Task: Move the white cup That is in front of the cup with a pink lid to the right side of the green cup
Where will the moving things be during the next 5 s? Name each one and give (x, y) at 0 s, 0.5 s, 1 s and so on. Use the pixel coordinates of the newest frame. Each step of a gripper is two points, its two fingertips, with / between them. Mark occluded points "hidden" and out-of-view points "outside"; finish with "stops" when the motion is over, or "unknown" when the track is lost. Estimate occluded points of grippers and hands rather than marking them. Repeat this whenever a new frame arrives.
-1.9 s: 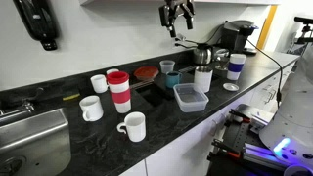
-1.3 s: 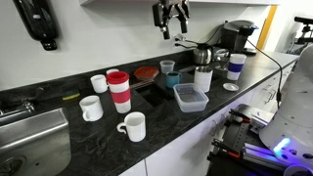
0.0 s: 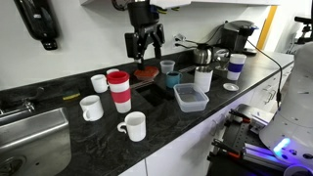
white mug: (134, 127) (134, 127) (134, 127) (134, 127) (134, 127) (134, 127) (136, 129) (135, 128) (128, 113) (150, 90) (166, 74)
gripper: (157, 59)/(143, 69) (155, 58)/(140, 68) (150, 82)/(135, 94) (153, 101)/(137, 113) (154, 109)/(139, 120) (152, 113)/(142, 119) (147, 117)/(146, 117) (144, 117)/(144, 117) (138, 102)/(138, 102) (156, 81)/(156, 81) (179, 59)/(179, 59)

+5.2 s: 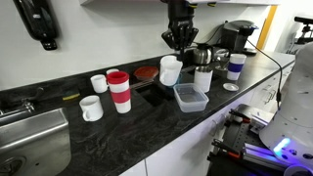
white mug: (170, 71) (171, 71) (181, 61) (195, 55) (197, 53) (201, 44) (207, 44) (213, 46) (219, 54) (219, 57) (212, 57)
gripper: (180, 60)/(180, 60) (180, 61)/(180, 61) (190, 52)/(190, 52) (206, 48)/(205, 48) (203, 47)/(203, 47) (208, 38)/(208, 38) (218, 38)/(218, 38) (220, 39)/(220, 39) (224, 50)/(224, 50) (224, 51)/(224, 51) (216, 50)/(216, 50)

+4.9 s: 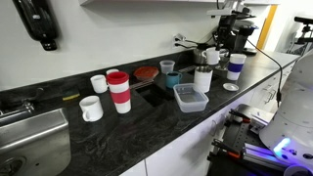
white mug: (212, 56) (210, 60) (208, 63) (208, 63) (203, 65) (198, 67) (194, 69) (191, 71) stops
gripper: (217, 50)/(217, 50) (213, 54)/(213, 54) (212, 56)/(212, 56) (212, 56)/(212, 56) (212, 56)/(212, 56) (205, 60)/(204, 60) (197, 66)/(197, 66) (192, 69)/(192, 68) (195, 69)/(191, 68) (200, 65)/(193, 63) (200, 65)/(193, 63)

